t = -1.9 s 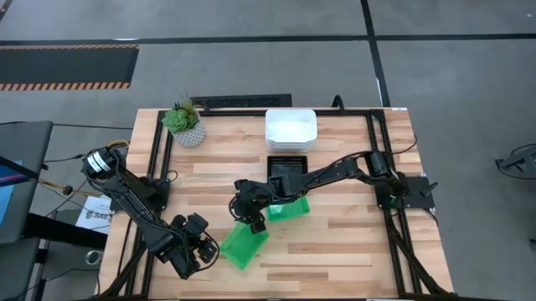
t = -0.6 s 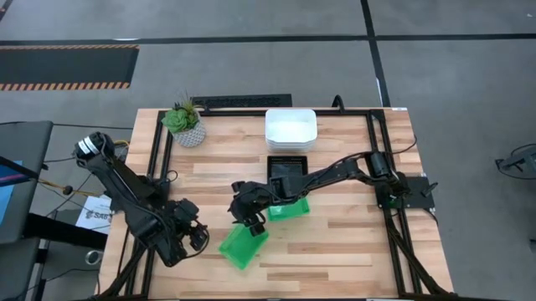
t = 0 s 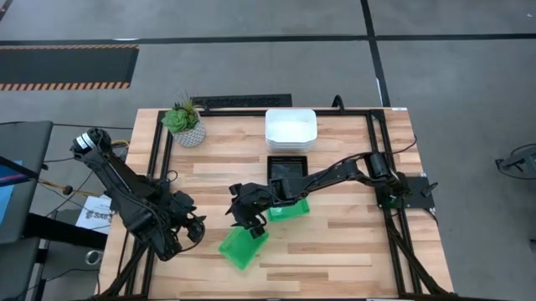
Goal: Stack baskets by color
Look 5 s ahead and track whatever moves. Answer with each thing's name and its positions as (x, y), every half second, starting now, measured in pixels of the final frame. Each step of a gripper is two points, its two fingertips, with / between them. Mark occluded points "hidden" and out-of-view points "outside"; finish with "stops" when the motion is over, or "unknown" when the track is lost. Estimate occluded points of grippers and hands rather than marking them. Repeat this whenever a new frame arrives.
green plastic basket: (244, 245) (244, 245) (244, 246) (244, 246) (247, 237) (255, 223) (276, 204) (285, 198) (286, 202) stops
robot's left gripper: (197, 209)/(206, 217) (197, 208)/(206, 216) (197, 208)/(206, 216) (197, 208)/(206, 216) (197, 208)/(206, 216) (196, 208)/(205, 216) (199, 202)/(208, 210) (200, 202)/(209, 210) (201, 201)/(209, 209) (203, 197)/(211, 205) (208, 171)/(215, 180)
robot's right gripper: (231, 226)/(225, 214) (235, 229)/(229, 217) (238, 234)/(232, 223) (241, 230)/(236, 223) (240, 227)/(240, 226) (260, 205)/(260, 205) (296, 184)/(296, 183) (291, 185)/(291, 184) (295, 190)/(295, 187) (294, 193)/(294, 185) (325, 178)/(321, 165)

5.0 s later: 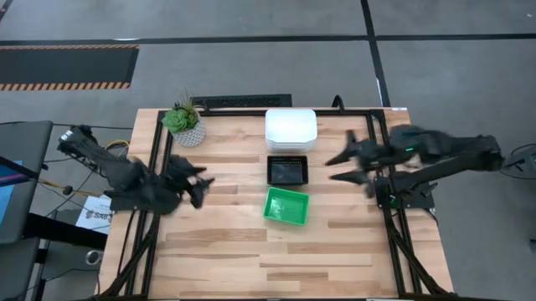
robot's left gripper: (208, 171)/(215, 180) (183, 143)/(186, 153) (201, 186)/(193, 199) (194, 182)/(185, 193) (199, 179)/(193, 191) (204, 174)/(203, 186) stops
robot's right gripper: (325, 178)/(321, 165) (382, 169)/(376, 155) (368, 182)/(361, 171) (354, 190)/(347, 179) (348, 194)/(342, 183) (340, 198)/(336, 187) stops

